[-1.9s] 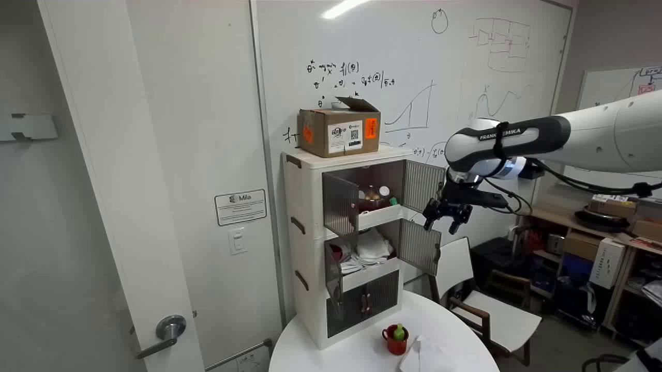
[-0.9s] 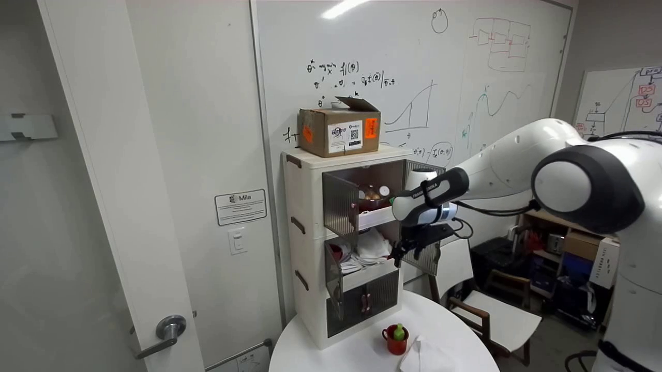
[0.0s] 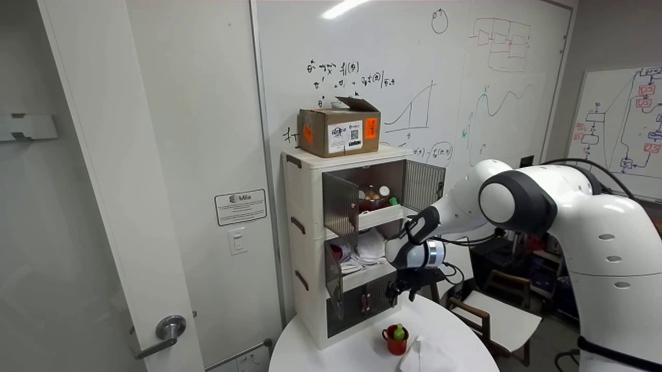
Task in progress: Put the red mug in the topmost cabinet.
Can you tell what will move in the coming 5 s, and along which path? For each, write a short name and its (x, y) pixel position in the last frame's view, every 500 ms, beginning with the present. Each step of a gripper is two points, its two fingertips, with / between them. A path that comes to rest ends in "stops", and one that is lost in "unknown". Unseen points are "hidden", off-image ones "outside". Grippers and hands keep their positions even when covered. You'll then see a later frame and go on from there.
red mug: (396, 340) (396, 340) (396, 340) (396, 340) (396, 340) (396, 340) (396, 340) (395, 341) (397, 346) (394, 335) (398, 320)
gripper: (411, 300)/(393, 306) (412, 300)/(394, 306) (401, 327)/(383, 337) (400, 341)/(385, 355) (400, 333)/(385, 347) (400, 332)/(386, 346) (398, 336)/(385, 349) (393, 346)/(388, 351) (393, 354)/(393, 354) (392, 345)/(392, 346) (394, 329)/(393, 330)

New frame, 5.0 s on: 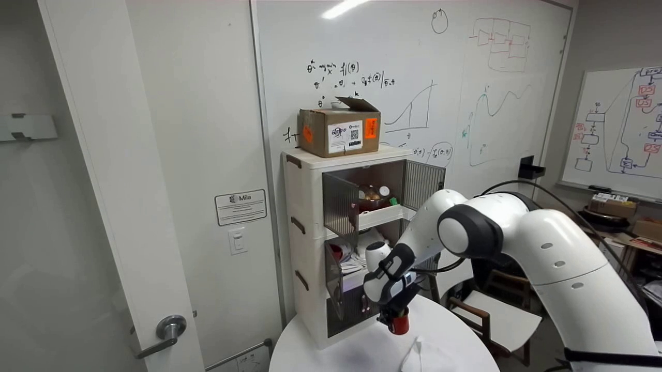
red mug: (398, 320) (382, 298) (368, 270) (364, 250) (362, 229) (358, 212) (355, 208) hidden hidden hidden hidden
gripper: (394, 329)/(393, 330) (373, 301)/(373, 302) (356, 271)/(355, 271) (358, 252)/(357, 253) (349, 234)/(348, 235) (352, 213)/(352, 213) (348, 206)/(347, 206) (341, 207)/(340, 207) (336, 209)/(335, 209) (331, 212)/(330, 212) (330, 212)/(324, 213)

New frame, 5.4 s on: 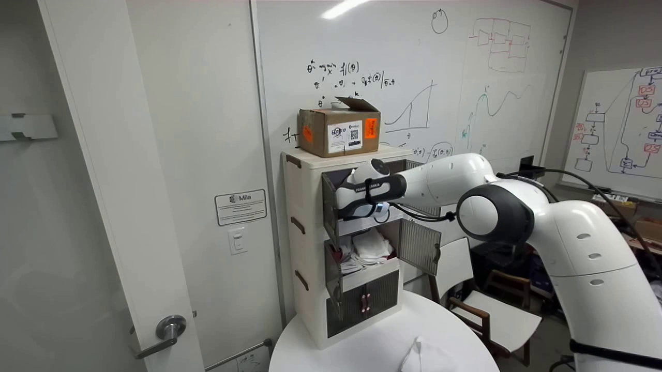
gripper: (334, 209)/(320, 212) (336, 207)/(320, 211) (335, 216)/(330, 219) (333, 216)/(332, 217) (337, 219)/(336, 220) (339, 218)/(337, 222) (343, 211)/(334, 222) (341, 209)/(329, 222) (342, 200)/(327, 210) (343, 201)/(327, 210) (375, 206)/(356, 212)

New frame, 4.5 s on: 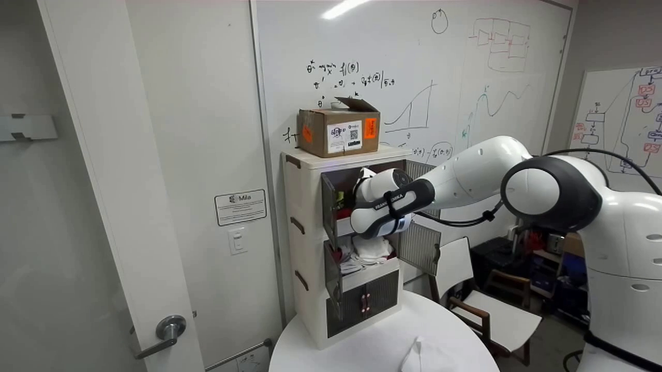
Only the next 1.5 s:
translucent grey cabinet door: (329, 211) (339, 209) stops
gripper: (344, 202)/(328, 211) (379, 207)/(360, 212) (415, 241)/(395, 248) (446, 291)/(425, 300)

